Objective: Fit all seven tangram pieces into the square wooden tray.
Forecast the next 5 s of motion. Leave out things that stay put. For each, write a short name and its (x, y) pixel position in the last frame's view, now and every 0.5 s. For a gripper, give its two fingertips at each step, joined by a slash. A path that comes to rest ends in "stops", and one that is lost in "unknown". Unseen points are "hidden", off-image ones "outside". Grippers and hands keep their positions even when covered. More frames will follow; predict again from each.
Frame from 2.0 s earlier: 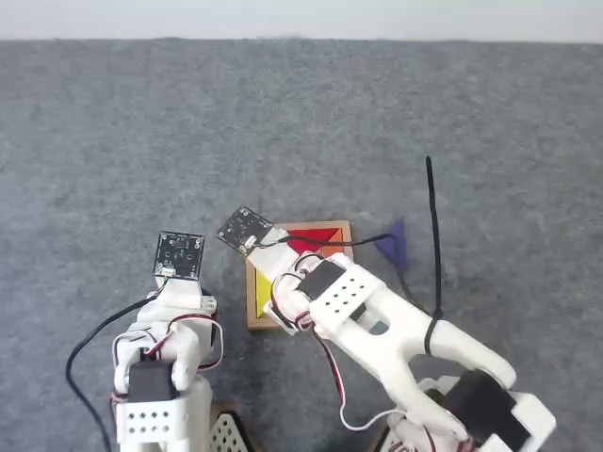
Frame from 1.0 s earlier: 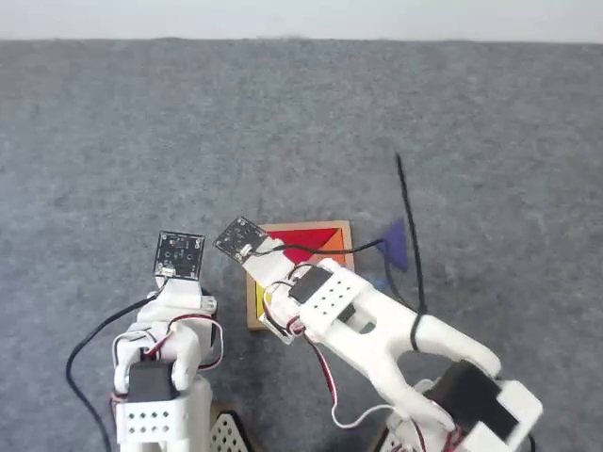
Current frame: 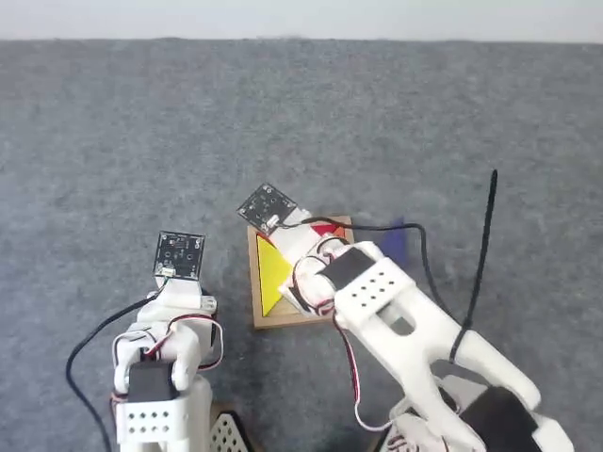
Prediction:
square wooden tray: (304, 271) (304, 271) (304, 271) (304, 271) (304, 271) (304, 270) (316, 256) (334, 249) (338, 248) stops
purple triangle: (394, 244) hidden hidden hidden hidden hidden hidden hidden hidden hidden (413, 247)
small blue triangle: hidden hidden (374, 293) (374, 293) (374, 294) (374, 295) (392, 278) (408, 274) (412, 274) stops
green square: hidden hidden (309, 289) (309, 289) (310, 289) (310, 288) (325, 274) (341, 266) (344, 265) stops
large red triangle: (300, 241) (300, 241) (300, 241) (299, 241) (299, 241) (299, 240) (306, 229) (325, 220) (330, 218) stops
large yellow triangle: (275, 273) (275, 273) (275, 273) (275, 273) (275, 274) (275, 274) (289, 264) (306, 254) stops
orange parallelogram: (335, 255) (335, 255) (335, 255) (335, 255) (334, 254) (334, 252) (342, 235) (361, 229) (365, 228) stops
right gripper: (316, 282)/(325, 271) (344, 264)/(355, 256) (360, 255)/(371, 249) (356, 260)/(368, 253) (357, 265)/(369, 259) (358, 270)/(369, 264) (379, 248)/(391, 244) (395, 242)/(407, 239) (399, 237)/(411, 234) (401, 232)/(413, 229) (403, 227)/(415, 224)

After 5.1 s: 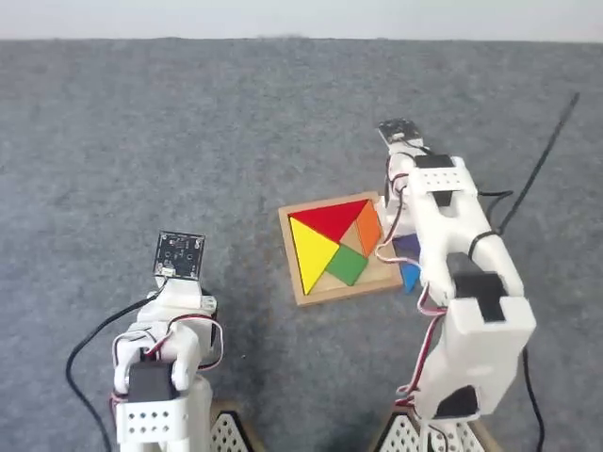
purple triangle: (413, 247) (422, 246) (427, 246) hidden hidden (431, 247) hidden hidden (368, 262) (366, 260) hidden
right gripper: (403, 226)/(416, 223) (417, 227)/(429, 225) (423, 233)/(438, 231) (418, 245)/(439, 241) (416, 244)/(439, 239) (411, 246)/(426, 239) (384, 263)/(387, 249) (377, 269)/(372, 252) (372, 259)/(372, 244) (357, 242)/(369, 232) (352, 239)/(364, 233)

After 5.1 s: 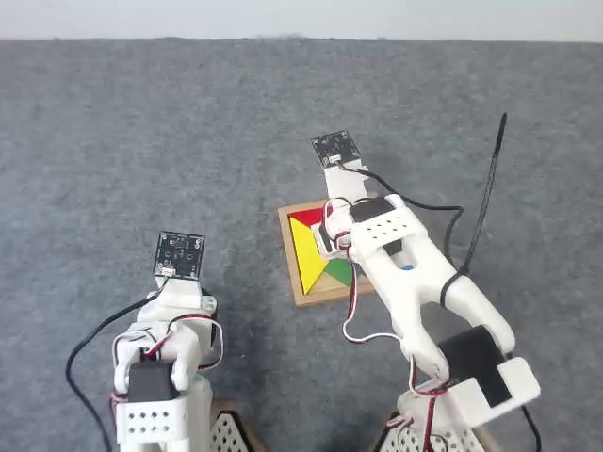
right gripper: (351, 238)/(363, 234) (362, 232)/(374, 229) (359, 243)/(372, 239) (358, 253)/(370, 248) (368, 254)/(380, 249) (397, 258)/(409, 255) (395, 256)/(407, 252) (399, 257)/(414, 252) (404, 257)/(420, 252) (410, 261)/(428, 257) (413, 266)/(435, 263)

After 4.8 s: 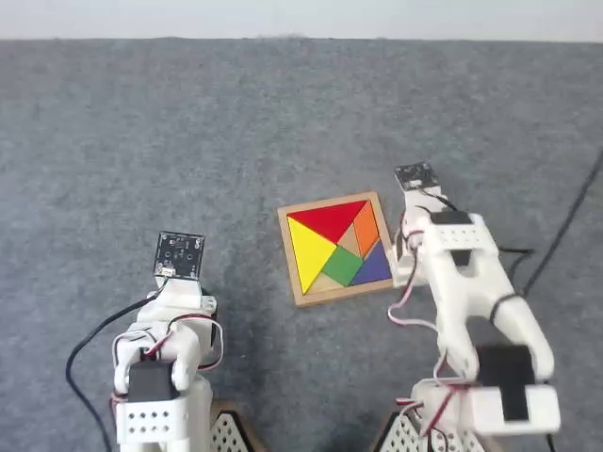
right gripper: (414, 267)/(433, 264) (413, 264)/(436, 262) (413, 263)/(430, 264) (343, 254)/(359, 250) (318, 279)/(334, 273) (318, 279)/(334, 273) (322, 270)/(341, 265) (315, 258)/(333, 251) (318, 265)/(334, 258) (324, 276)/(338, 270) (327, 283)/(340, 276)

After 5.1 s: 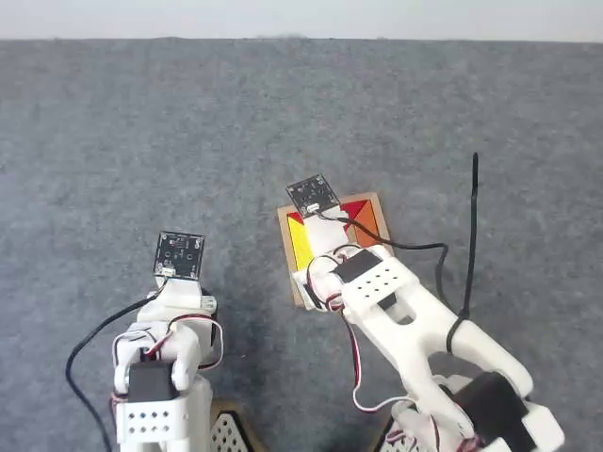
right gripper: (327, 283)/(340, 277) (327, 273)/(340, 267) (330, 281)/(342, 274) (332, 289)/(344, 281) (344, 281)/(356, 274) (358, 268)/(371, 263) (357, 274)/(371, 268) (387, 280)/(400, 275) (416, 294)/(429, 291) (426, 306)/(439, 302) (427, 311)/(440, 306)

